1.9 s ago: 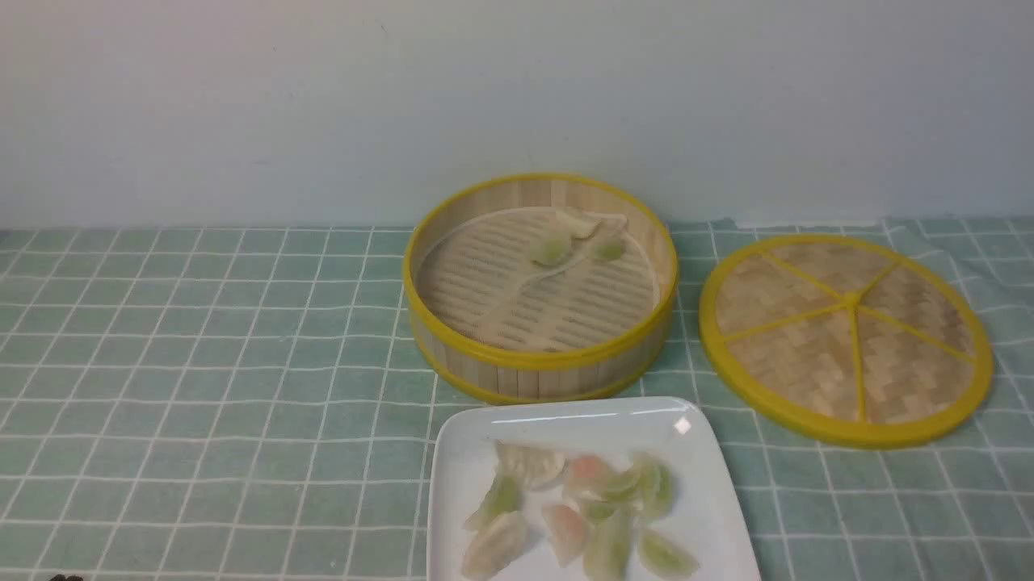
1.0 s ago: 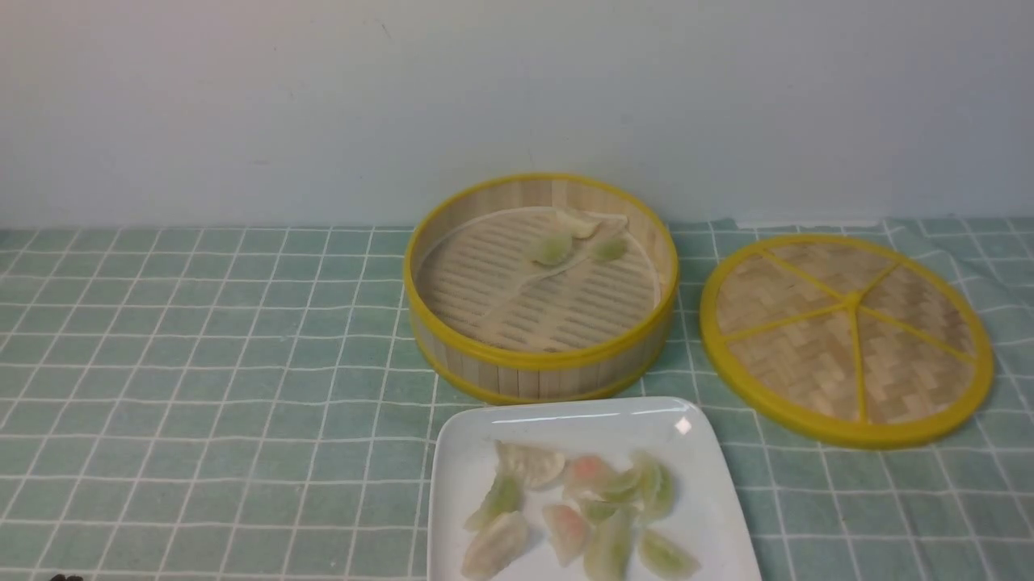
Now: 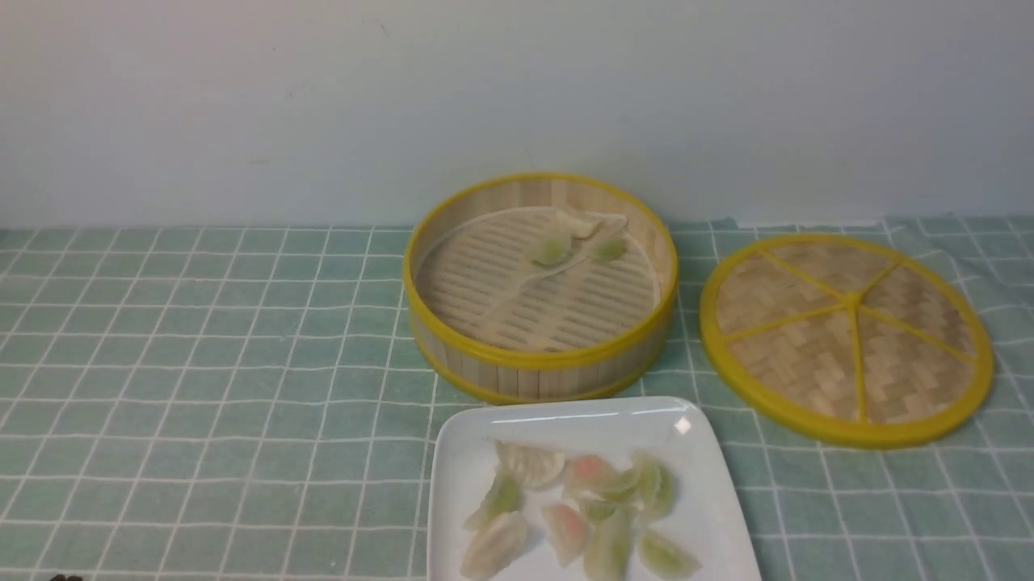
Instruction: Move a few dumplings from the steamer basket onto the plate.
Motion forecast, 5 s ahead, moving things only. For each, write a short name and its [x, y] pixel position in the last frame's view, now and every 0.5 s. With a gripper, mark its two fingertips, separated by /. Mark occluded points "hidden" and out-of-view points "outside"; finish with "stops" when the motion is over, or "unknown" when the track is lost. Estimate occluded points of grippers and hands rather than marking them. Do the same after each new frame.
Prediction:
small green dumpling: [609, 249] [609, 249] [609, 249] [609, 249] hidden [654, 173] [601, 563] [597, 568] stops
robot's right gripper: outside [801, 126]/[801, 126] [615, 200]/[629, 189] [590, 251]/[619, 226] [594, 255]/[617, 234] [629, 188]/[661, 169] [585, 555]/[610, 517] outside/[579, 524] [518, 239]/[570, 195] [520, 255]/[563, 220] [526, 278]/[562, 237]

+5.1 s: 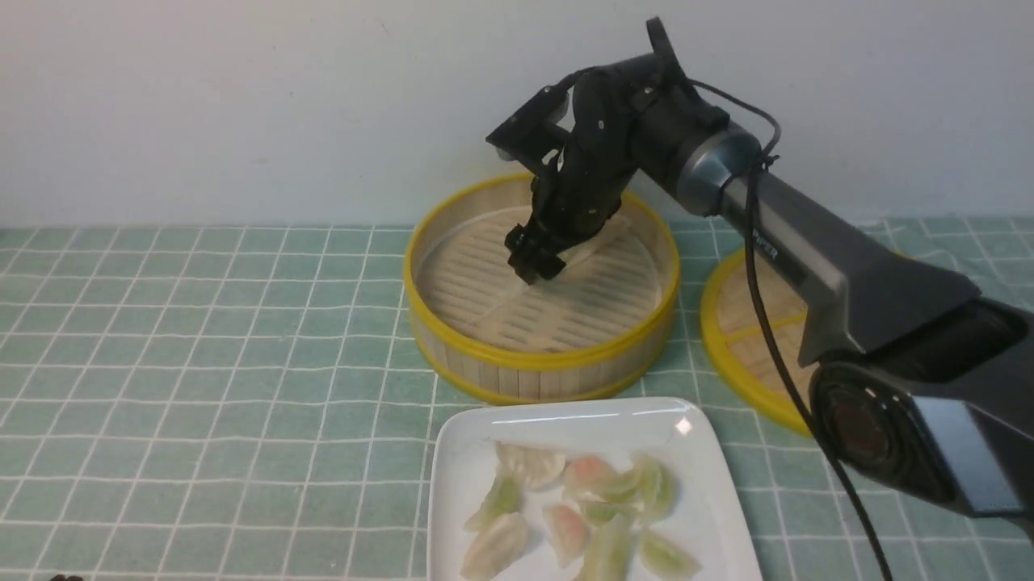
robot's right gripper: [526, 269]/[564, 231] [585, 207]/[595, 177] [570, 236]/[580, 209] [582, 242]/[590, 224] [589, 106]/[607, 92] [636, 484]/[653, 464] outside/[664, 570] [583, 286]/[639, 249] [517, 193]/[570, 177] [527, 254]/[576, 237] [545, 265]/[592, 247]

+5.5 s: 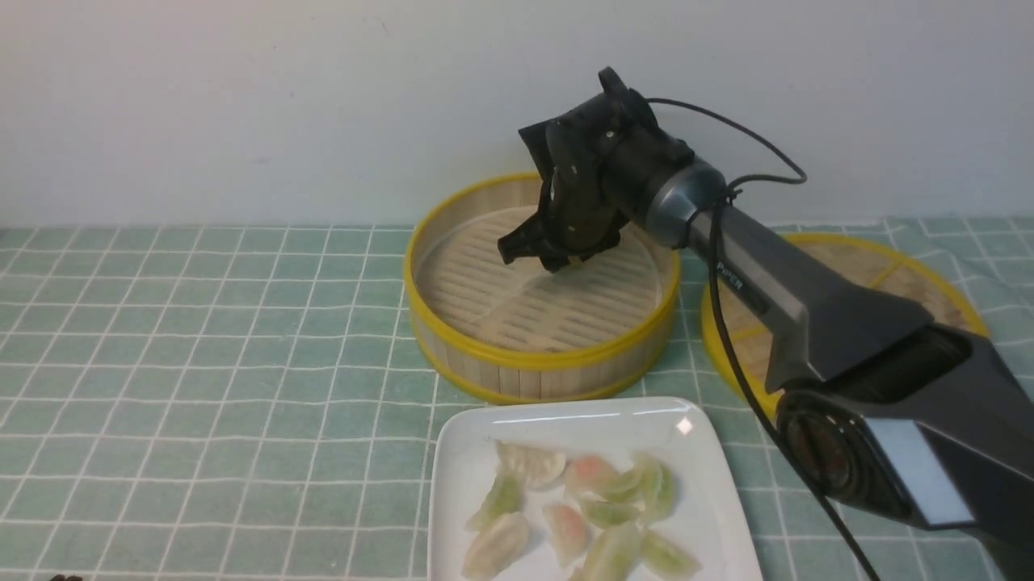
robot's right gripper: [553, 262]/[577, 253] [485, 206]/[511, 198] [555, 396]/[584, 377] outside [606, 554]/[652, 497] outside outside outside outside outside outside

